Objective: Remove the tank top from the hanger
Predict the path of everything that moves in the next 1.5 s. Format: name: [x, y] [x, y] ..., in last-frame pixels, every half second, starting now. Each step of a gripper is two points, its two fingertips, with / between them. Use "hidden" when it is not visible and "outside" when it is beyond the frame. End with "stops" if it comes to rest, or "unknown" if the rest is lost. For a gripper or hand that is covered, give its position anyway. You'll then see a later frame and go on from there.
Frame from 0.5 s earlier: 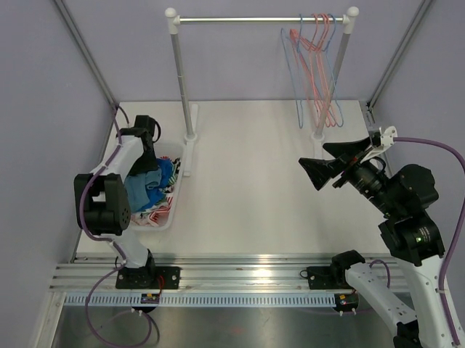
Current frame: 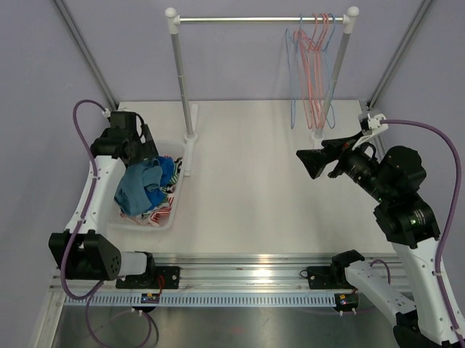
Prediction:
robot's left gripper: [124, 163]/[150, 154] [111, 162]/[142, 155] [105, 192]/[137, 188] [105, 193]/[137, 188]
robot's right gripper: [299, 151]/[323, 141] [324, 148]/[354, 149] [346, 169]/[380, 173] [351, 173]/[385, 177]

